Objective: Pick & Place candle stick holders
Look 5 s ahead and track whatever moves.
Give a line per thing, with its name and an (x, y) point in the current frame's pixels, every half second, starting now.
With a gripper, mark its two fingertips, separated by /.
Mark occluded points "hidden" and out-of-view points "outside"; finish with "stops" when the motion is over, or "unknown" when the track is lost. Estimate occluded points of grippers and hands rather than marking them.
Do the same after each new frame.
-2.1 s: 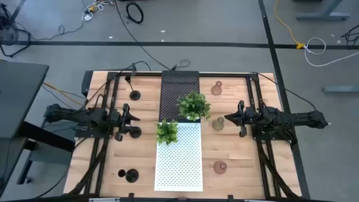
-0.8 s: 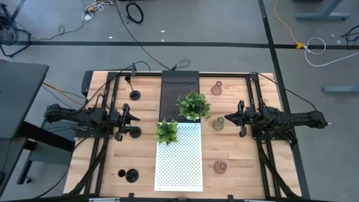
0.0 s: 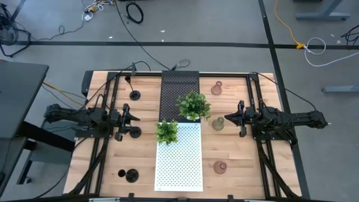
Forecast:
robot's left gripper: (141, 121)/(139, 128) (141, 120)/(139, 127) (141, 118)/(140, 126) (139, 115)/(137, 126) (128, 99)/(129, 109) (117, 83)/(124, 90) (117, 84)/(125, 90) (118, 84)/(127, 89) (119, 86)/(128, 90) (118, 87)/(128, 90) (117, 85)/(127, 87)

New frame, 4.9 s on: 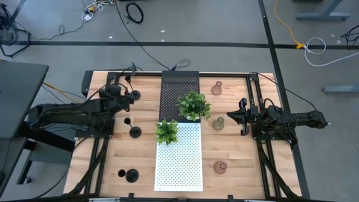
robot's left gripper: (118, 85)/(127, 87) (120, 82)/(130, 84) (125, 82)/(133, 84) (126, 88)/(133, 91) (125, 85)/(132, 88) (133, 84)/(138, 86) (127, 89)/(132, 92) (131, 88)/(136, 90) (131, 83)/(136, 85) (135, 81)/(136, 81) (138, 82)/(138, 82)

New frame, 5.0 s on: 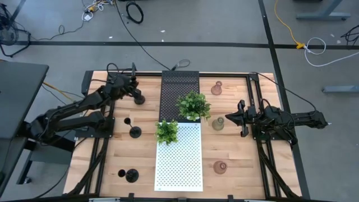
black candlestick holder: (137, 93) (137, 92) (134, 101) (150, 107) (164, 113) (176, 118) (179, 124) (181, 128) (182, 128) (182, 129) (184, 131)
robot's left gripper: (138, 82)/(138, 82) (136, 79)/(137, 79) (129, 88)/(129, 89) (143, 93)/(143, 94) (165, 100)/(165, 101) (179, 112)/(179, 113) (184, 118)/(183, 119) (186, 124)/(185, 124) stops
robot's right gripper: (225, 116)/(225, 116) (225, 116)/(225, 116) (229, 118)/(229, 118) (229, 118)/(229, 117) (231, 116)/(231, 116) (222, 115)/(222, 115) (201, 125)/(201, 124) (191, 132)/(188, 126) (185, 133)/(182, 125) (179, 133)/(176, 126) (175, 129)/(175, 129)

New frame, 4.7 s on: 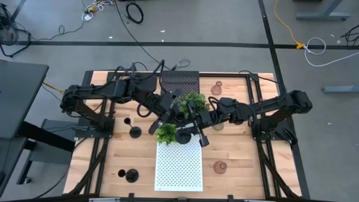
black candlestick holder: (182, 129) (185, 132) (188, 135) (191, 135) (194, 135) (196, 134) (194, 133) (194, 132) (194, 132) (192, 133) (191, 134)
robot's left gripper: (186, 124)/(186, 125) (187, 124)/(185, 127) (177, 120)/(172, 129) (157, 122)/(150, 132) (156, 104)/(153, 115) (151, 88)/(152, 99) stops
robot's right gripper: (176, 131)/(175, 129) (176, 130)/(176, 129) (182, 136)/(182, 136) (186, 146)/(186, 146) (193, 139)/(193, 139) (190, 132)/(190, 132) (188, 131)/(188, 131) (193, 127)/(193, 127) (189, 129)/(189, 129) (187, 131)/(187, 130) (186, 133)/(186, 132)

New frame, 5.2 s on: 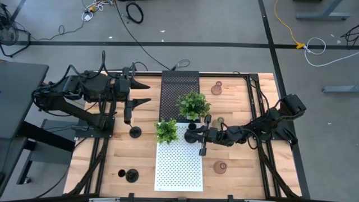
robot's left gripper: (151, 88)/(152, 99) (151, 88)/(152, 99) (151, 88)/(152, 99) (144, 93)/(145, 103) (124, 99)/(128, 106) (119, 110)/(124, 117) (123, 119)/(127, 125) (129, 120)/(133, 127) (132, 120)/(134, 124) (133, 123)/(134, 123) (131, 120)/(131, 121)
robot's right gripper: (186, 132)/(187, 131) (186, 134)/(187, 129) (191, 136)/(192, 129) (201, 134)/(203, 128) (204, 132)/(207, 126) stops

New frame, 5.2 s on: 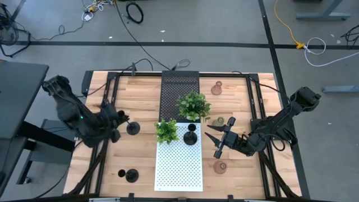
black candlestick holder: (129, 123) (125, 110) (136, 122) (151, 137) (167, 154) (176, 155) (181, 155) (183, 158) (183, 160) (186, 160) (187, 159)
robot's left gripper: (129, 118)/(129, 118) (118, 101)/(118, 102) (125, 110)/(125, 111) (149, 135)/(149, 136) (169, 149)/(169, 149) (180, 150)/(180, 151) (183, 149)/(183, 150) (186, 155)/(186, 155) (187, 155)/(187, 156) (187, 158)/(186, 160) (184, 153)/(181, 162)
robot's right gripper: (204, 132)/(207, 126) (204, 132)/(207, 126) (205, 132)/(207, 125) (205, 131)/(208, 125) (205, 132)/(208, 125) (206, 150)/(207, 143) (193, 163)/(193, 155) (181, 162)/(181, 155) (180, 159)/(180, 158) (183, 160)/(183, 160) (187, 159)/(187, 159)

